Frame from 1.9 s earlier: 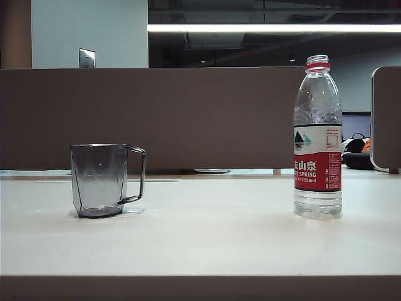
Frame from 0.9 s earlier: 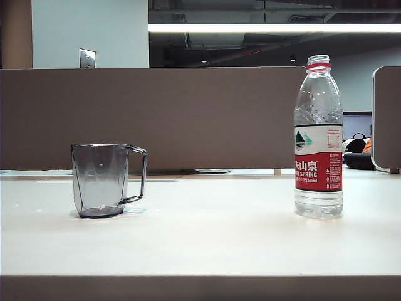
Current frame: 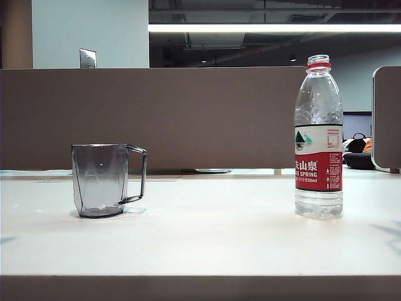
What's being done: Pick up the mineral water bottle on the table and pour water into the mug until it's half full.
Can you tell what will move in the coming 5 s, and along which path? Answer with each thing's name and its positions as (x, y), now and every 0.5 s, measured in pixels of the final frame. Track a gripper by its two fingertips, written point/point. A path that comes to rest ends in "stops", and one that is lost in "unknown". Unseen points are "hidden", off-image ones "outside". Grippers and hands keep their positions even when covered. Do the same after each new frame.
clear water bottle with red label: (319, 137) (319, 137) (319, 137) (319, 137) (321, 137) (321, 138) (324, 137) (306, 117) (286, 95) (244, 75) (208, 94)
robot's right gripper: outside/(387, 4) (337, 123)/(380, 126) (319, 144)/(365, 149) (301, 164)/(345, 172) (298, 157)/(342, 164) (298, 154)/(341, 161) (306, 154)/(333, 158) (301, 149)/(328, 154) (270, 104)/(295, 112) (230, 66)/(253, 73) (204, 111)/(227, 108)

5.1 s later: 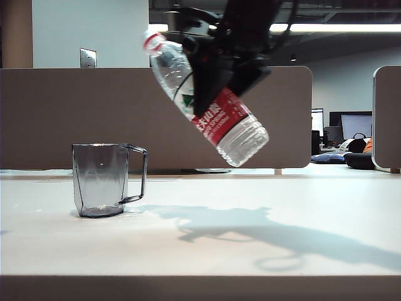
clear water bottle with red label: (203, 98) (184, 111) (197, 120) (195, 118) (194, 120) (194, 122) (198, 120) (201, 117) (198, 108) (197, 103) (197, 104)
robot's right gripper: (200, 112)/(222, 108) (188, 133)/(206, 119) (208, 139)/(222, 121) (209, 134)/(217, 112) (208, 135)/(212, 111) (214, 134)/(213, 111) (218, 131)/(216, 108) (221, 128)/(218, 104) (215, 113)/(214, 90) (215, 114)/(214, 91) (216, 115)/(214, 93)

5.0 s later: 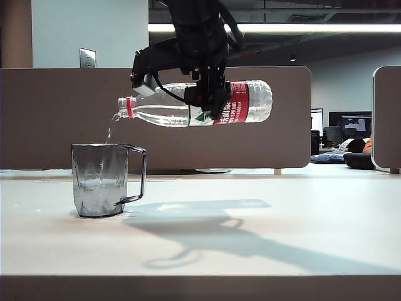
clear water bottle with red label: (197, 104) (192, 105) (232, 83) (266, 71) (270, 137) (275, 138) stops
robot's right gripper: (216, 115)/(214, 93) (205, 123)/(213, 102) (222, 95)/(246, 88) (249, 82)/(278, 81) (254, 147)/(283, 149) (253, 153)/(294, 157) (258, 141)/(309, 145) (276, 87)/(329, 98) outside outside outside

